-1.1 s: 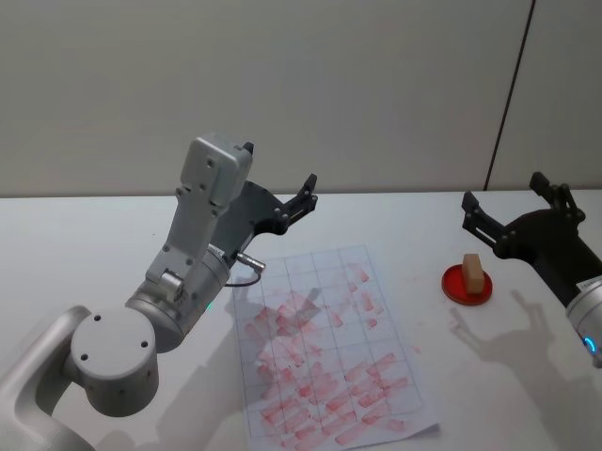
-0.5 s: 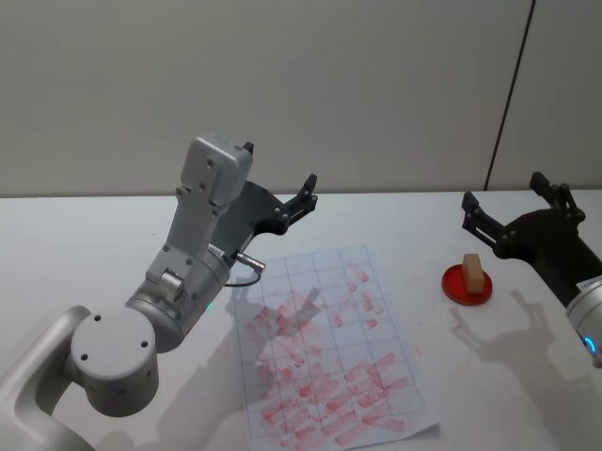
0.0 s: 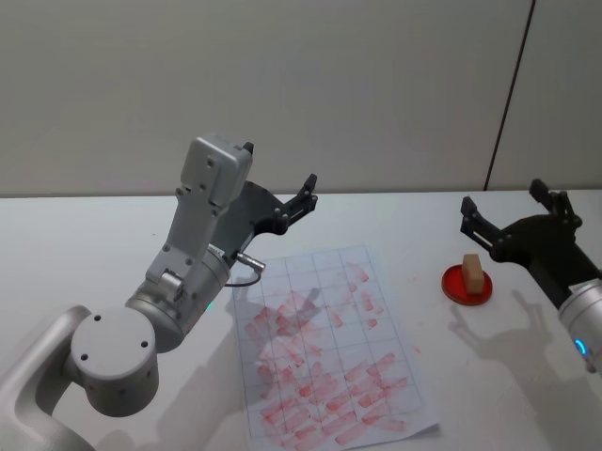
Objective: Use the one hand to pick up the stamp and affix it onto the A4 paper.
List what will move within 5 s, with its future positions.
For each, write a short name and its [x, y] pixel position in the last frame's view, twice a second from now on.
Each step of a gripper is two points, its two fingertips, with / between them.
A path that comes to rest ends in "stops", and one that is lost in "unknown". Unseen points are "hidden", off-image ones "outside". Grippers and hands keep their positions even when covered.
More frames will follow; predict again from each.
wooden block stamp: [473, 274] [473, 274] [473, 274] [473, 274] [473, 274] [475, 276] [477, 278] [474, 272] [448, 250] [401, 237] [369, 266]
robot's right gripper: [466, 207]/[530, 190] [468, 233]/[533, 223] [455, 254]/[516, 246] [447, 268]/[507, 260] [451, 272]/[493, 266] [465, 273]/[482, 271] [471, 280]/[484, 279] [471, 281]/[484, 280] [448, 242]/[462, 240] [388, 239]/[402, 235] [361, 269]/[373, 265]

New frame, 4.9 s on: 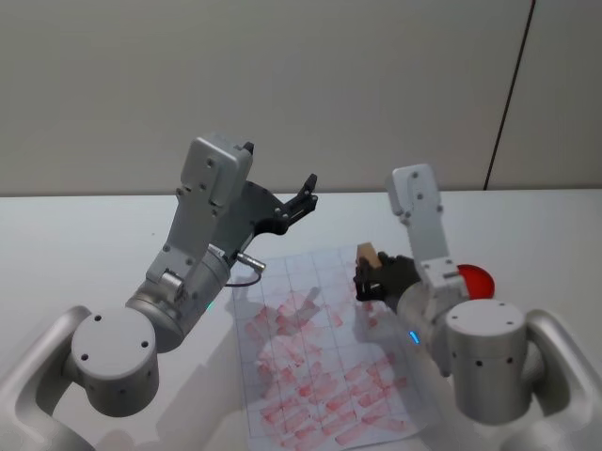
wooden block stamp: [370, 263] [365, 278] [363, 279] [362, 280] [368, 254] [402, 220] [446, 235] [469, 258] [476, 273] stops
robot's right gripper: [363, 265]/[375, 262] [360, 278]/[372, 275] [358, 282]/[370, 279] [356, 288]/[368, 284] [360, 266]/[372, 263] [399, 217]/[412, 214] [442, 235]/[456, 233] [464, 263]/[478, 262] [472, 277]/[486, 275] [459, 274]/[486, 271] [446, 254]/[501, 247]

